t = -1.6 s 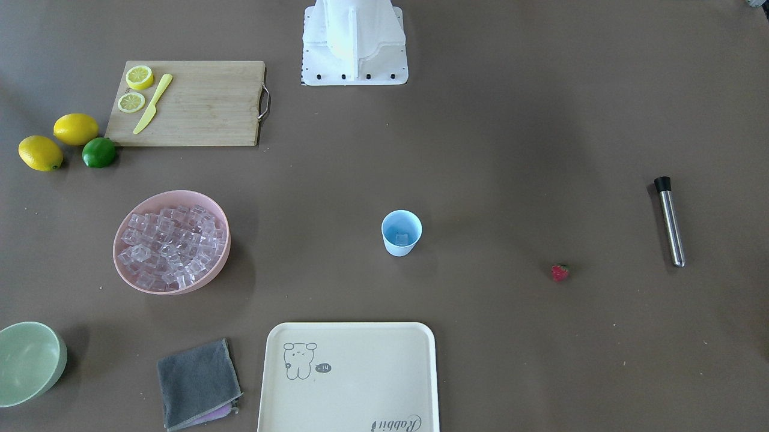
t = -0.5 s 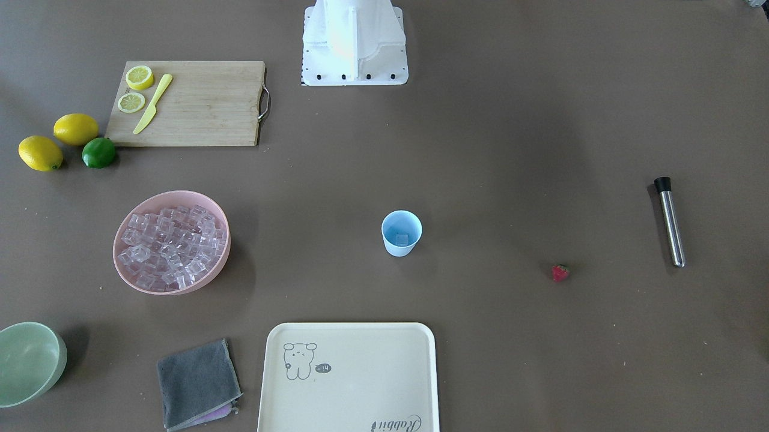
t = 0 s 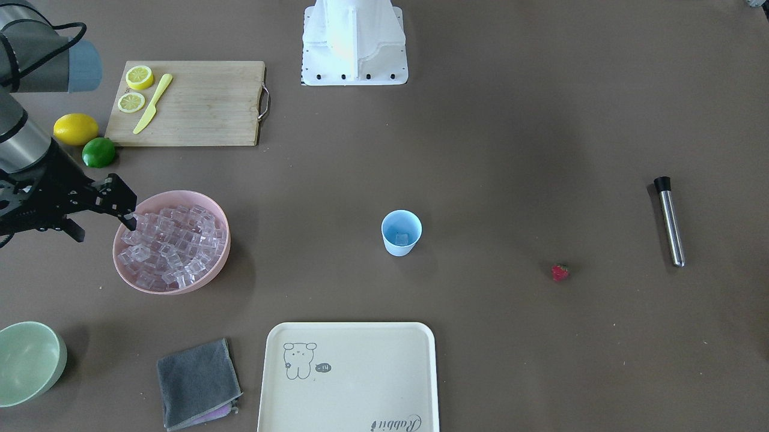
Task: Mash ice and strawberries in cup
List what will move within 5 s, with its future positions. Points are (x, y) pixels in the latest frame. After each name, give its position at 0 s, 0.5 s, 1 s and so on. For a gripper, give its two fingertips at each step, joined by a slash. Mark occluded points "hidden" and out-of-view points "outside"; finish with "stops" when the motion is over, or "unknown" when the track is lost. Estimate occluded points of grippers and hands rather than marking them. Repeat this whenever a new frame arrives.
robot's right gripper: (132, 227)/(84, 238) (172, 233)/(125, 243) (174, 245)/(127, 255) (172, 251)/(126, 261) (174, 253)/(128, 263) (178, 253)/(137, 262) (179, 254)/(146, 261) (178, 253)/(145, 260) (178, 251)/(145, 258) (181, 250)/(150, 256) (179, 251)/(153, 256)

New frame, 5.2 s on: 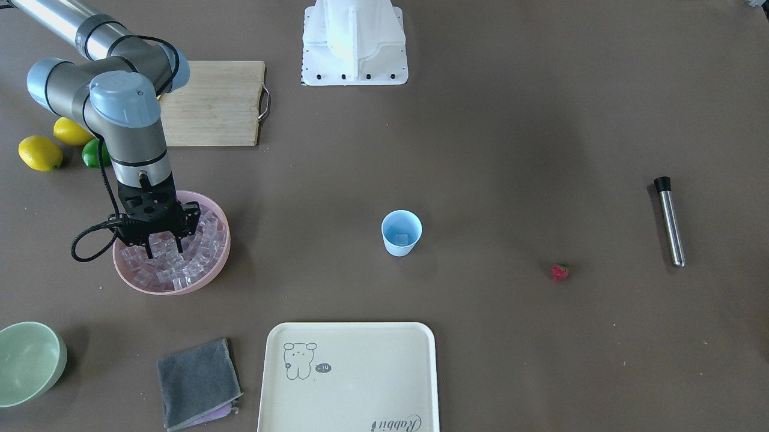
clear ice cube: (157, 247) (160, 236) (180, 224) (278, 222) (363, 220) (386, 219) (401, 218) (398, 223) (398, 228) (399, 233) (399, 235)
clear ice cube: (171, 246) (174, 234) (194, 222) (292, 222) (377, 222) (398, 220) (413, 219) (409, 224) (407, 230) (404, 236) (404, 238)
robot's right gripper: (179, 251)/(153, 256) (181, 247)/(155, 252) (201, 226)/(173, 231) (294, 228)/(266, 231) (393, 229)/(367, 232) (420, 229)/(395, 231) (420, 224)/(397, 226) (416, 228)/(392, 230) (416, 232)/(389, 234) (423, 228)/(376, 231) (310, 227)/(259, 235)

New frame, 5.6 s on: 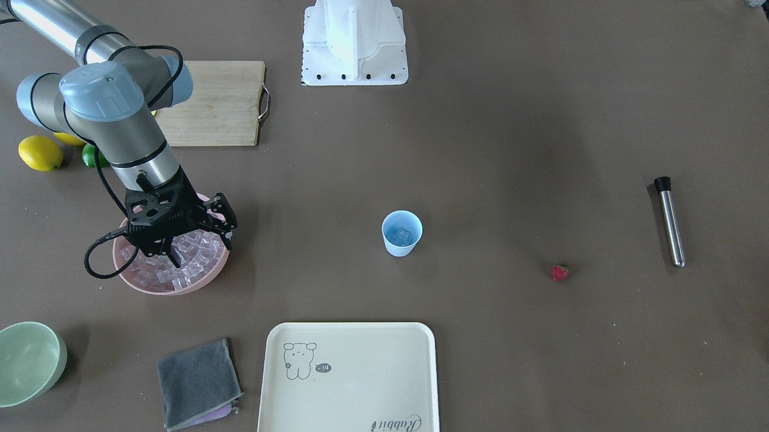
clear ice cube: (192, 269) (192, 269) (192, 269) (192, 269) (192, 269) (189, 273) (191, 273) (204, 270) (272, 251) (340, 233) (399, 217)
robot's right gripper: (228, 248)/(182, 264) (205, 257)/(160, 275) (205, 261)/(160, 279) (210, 264)/(166, 281) (211, 267)/(169, 284) (203, 273)/(181, 282) (202, 275)/(184, 281) (206, 269)/(191, 274) (259, 228)/(241, 233) (364, 211)/(347, 213) (407, 219)/(391, 220)

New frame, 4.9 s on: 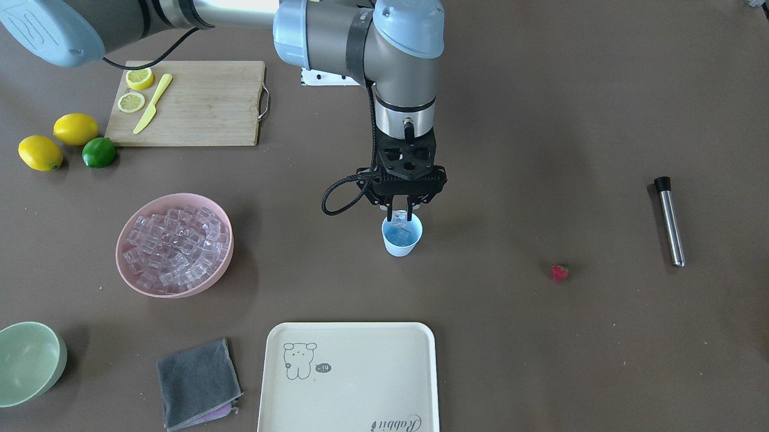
robot's left gripper: outside outside outside outside outside (719, 252)/(667, 227) (619, 254)/(574, 229) (583, 272)/(539, 251) (588, 290)/(544, 273) (577, 287)/(536, 271) (570, 285)/(543, 275)
robot's right gripper: (406, 218)/(391, 219) (407, 224)/(392, 224) (408, 220)/(394, 221) (409, 221)/(393, 221) (404, 214)/(359, 217) (280, 206)/(227, 215) (62, 188)/outside outside outside stops

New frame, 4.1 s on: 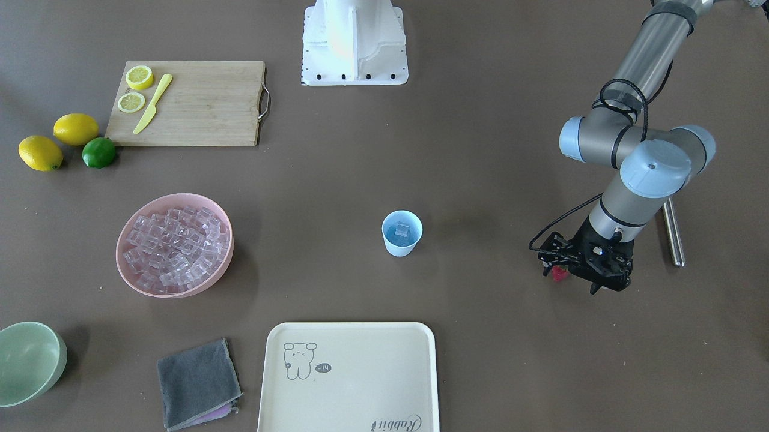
red strawberry: (560, 272) (561, 273) (562, 273) (555, 272) (529, 264) (460, 244) (434, 238) (409, 232) (404, 237) stops
robot's left gripper: (588, 291)/(544, 274) (575, 286)/(536, 271) (569, 285)/(545, 276) (565, 286)/(551, 281) (532, 277)/(518, 271) (459, 256)/(444, 250) (405, 236)/(391, 229) (407, 243)/(394, 237) (408, 243)/(394, 236) (429, 245)/(403, 235) (509, 273)/(469, 257)

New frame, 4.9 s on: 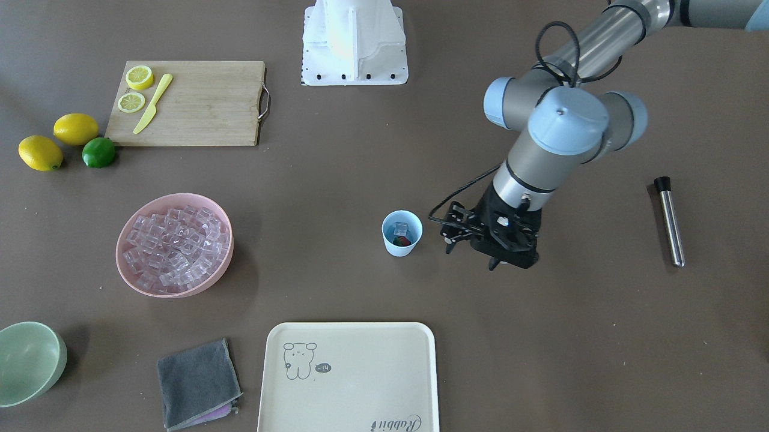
steel muddler with black tip: (670, 222) (670, 222) (670, 222) (670, 222) (670, 222) (670, 222) (660, 232) (639, 252) (614, 269) (525, 248) (442, 227)
robot's left gripper: (486, 267)/(447, 252) (637, 291)/(592, 282) (718, 279)/(669, 273) (726, 264)/(681, 259) (710, 249)/(667, 243) (699, 246)/(658, 240) (681, 242)/(663, 239) (673, 250)/(660, 248) (623, 297)/(609, 295) (528, 308)/(512, 305) (450, 245)/(434, 240)

